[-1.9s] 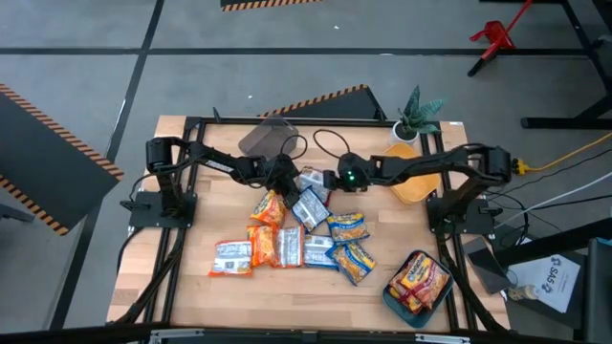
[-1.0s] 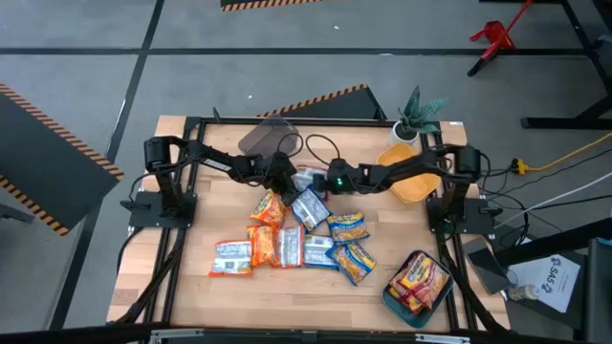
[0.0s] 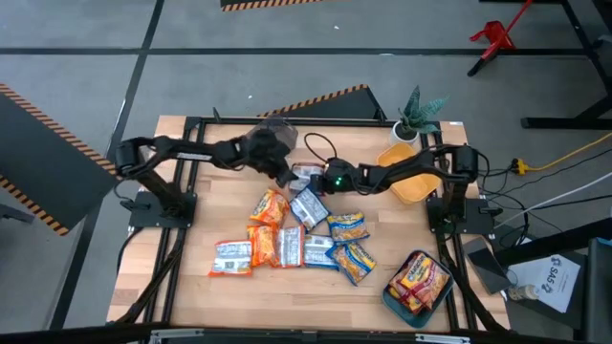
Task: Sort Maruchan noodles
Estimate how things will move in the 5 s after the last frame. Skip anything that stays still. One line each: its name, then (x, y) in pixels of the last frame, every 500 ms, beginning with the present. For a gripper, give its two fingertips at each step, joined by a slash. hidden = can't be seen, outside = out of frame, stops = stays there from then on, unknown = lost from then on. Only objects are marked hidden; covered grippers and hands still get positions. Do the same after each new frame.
dark red noodle packet: (307, 180) (318, 161) (347, 212) (396, 258) (407, 276) (407, 288) (407, 297) (406, 298) (406, 299) hidden (406, 301)
robot's left gripper: (299, 179)/(299, 179) (289, 151)/(289, 151) (280, 139)/(280, 139) (280, 139)/(280, 139) (278, 140)/(278, 140) (278, 139)/(278, 139) (277, 138)/(277, 138) (277, 138)/(277, 138) (277, 139)/(277, 139) (278, 150)/(278, 150) (287, 187)/(287, 187)
robot's right gripper: (310, 184)/(311, 184) (319, 163)/(320, 163) (354, 213)/(355, 213) (409, 273)/(410, 273) (423, 282)/(425, 280) (421, 295)/(422, 293) (419, 302)/(420, 300) (417, 306)/(419, 303) (414, 309)/(419, 301) (403, 293)/(412, 278) (369, 223)/(383, 214)

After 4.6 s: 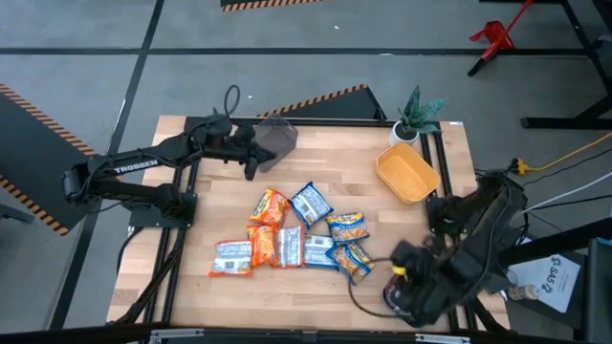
blue and yellow noodle packet: (347, 227) (347, 227) (347, 227) (347, 227) (348, 227) (348, 227) (347, 227) (344, 227) (341, 227) (337, 223) (358, 201)
robot's left gripper: (277, 157)/(277, 157) (293, 195)/(293, 195) (319, 215)/(317, 219) (330, 227)/(329, 230) (335, 221)/(335, 221) (333, 221)/(333, 222) (331, 221)/(331, 222) (331, 221)/(331, 221) (330, 221)/(330, 221) (330, 203)/(330, 203) (326, 165)/(326, 166)
robot's right gripper: (392, 277)/(402, 262) (371, 221)/(385, 213) (380, 206)/(393, 205) (367, 215)/(378, 216) (365, 213)/(376, 215) (359, 217)/(370, 220) (354, 223)/(366, 227) (346, 228)/(356, 232) (345, 229)/(352, 232) (340, 230)/(343, 231) (374, 196)/(377, 198)

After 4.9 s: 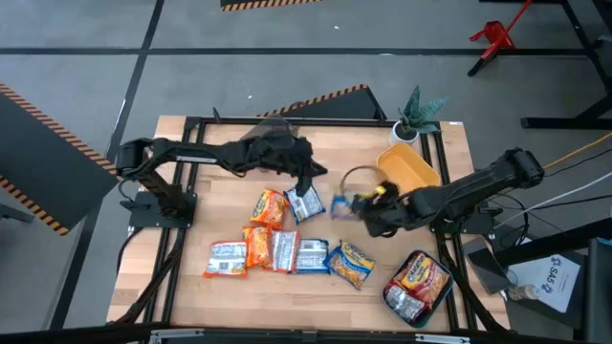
blue and yellow noodle packet: (351, 206) (385, 181) (407, 168) (408, 172) (407, 170) stops
robot's left gripper: (328, 171)/(328, 172) (325, 165)/(325, 165) (325, 165)/(325, 166) (325, 166)/(325, 166) (324, 170)/(324, 171) (323, 171)/(323, 171) (323, 170)/(323, 171) (323, 170)/(323, 171) (323, 168)/(323, 169) (322, 165)/(322, 166) (322, 157)/(322, 158)
robot's right gripper: (360, 207)/(364, 208) (407, 170)/(410, 172) (416, 180)/(420, 183) (426, 186)/(429, 189) (410, 172)/(413, 175) (406, 167)/(410, 170) (402, 164)/(412, 170) (406, 180)/(415, 180) (414, 181)/(418, 181) (413, 188)/(413, 188) (408, 189)/(408, 189)

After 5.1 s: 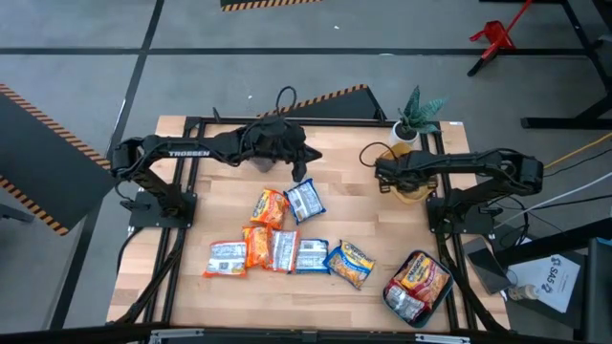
blue and white noodle packet: (304, 202) (304, 202) (304, 202) (304, 202) (303, 202) (303, 203) (302, 203) (301, 204) (309, 196) (336, 180) (371, 171)
robot's left gripper: (322, 156)/(322, 157) (321, 163)/(321, 164) (291, 202)/(291, 202) (293, 197)/(293, 197) (292, 204)/(292, 204) (291, 204)/(291, 204) (291, 203)/(291, 203) (291, 203)/(291, 203) (294, 188)/(294, 188) (291, 171)/(291, 171) (290, 169)/(290, 169)
robot's right gripper: (405, 187)/(405, 187) (400, 178)/(400, 178) (349, 170)/(355, 170) (328, 183)/(341, 183) (323, 186)/(335, 186) (308, 197)/(319, 196) (302, 204)/(312, 202) (304, 207)/(307, 207) (307, 201)/(308, 201) (354, 172)/(354, 172) (405, 166)/(405, 166)

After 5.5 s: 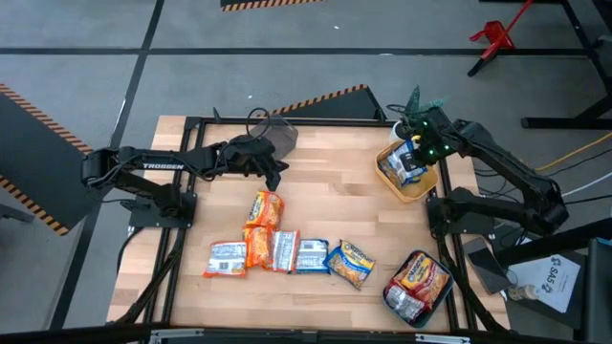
robot's left gripper: (289, 166)/(289, 166) (289, 163)/(289, 163) (288, 160)/(288, 160) (287, 159)/(287, 159) (287, 159)/(287, 159) (287, 159)/(287, 159) (288, 162)/(288, 162) (288, 162)/(288, 162) (289, 162)/(289, 162) (296, 199)/(296, 199) (312, 239)/(312, 239)
robot's right gripper: (410, 163)/(410, 163) (406, 163)/(406, 163) (408, 161)/(414, 157) (419, 158)/(426, 155) (420, 159)/(422, 158) (409, 163)/(409, 163) (407, 163)/(407, 163) (406, 162)/(406, 162) (404, 157)/(404, 157) (386, 186)/(387, 185) (380, 231)/(387, 226)

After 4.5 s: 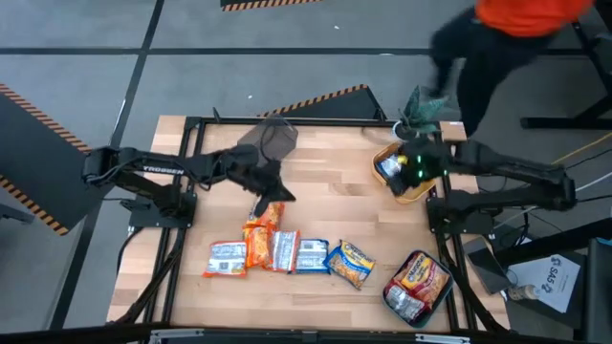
blue and yellow noodle packet: (349, 265) (349, 264) (350, 264) (348, 259) (343, 249) (341, 246) (341, 246) (340, 246) (338, 247) (336, 248) (335, 239)
blue and white noodle packet: (311, 256) (311, 256) (311, 256) (309, 253) (304, 247) stops
robot's left gripper: (296, 199)/(296, 199) (312, 239)/(312, 239) (335, 261)/(335, 261) (330, 250)/(330, 250) (324, 229)/(324, 229) (322, 229)/(322, 229) (321, 229)/(321, 229) (321, 229)/(321, 229) (322, 229)/(322, 229) (324, 226)/(324, 226) (322, 194)/(322, 194)
robot's right gripper: (386, 186)/(387, 185) (380, 231)/(387, 226) (377, 238)/(385, 232) (376, 235)/(384, 229) (371, 231)/(379, 225) (362, 241)/(370, 236) (358, 249)/(369, 244) (351, 255)/(363, 251) (345, 255)/(353, 253) (349, 253)/(349, 253) (350, 237)/(351, 237)

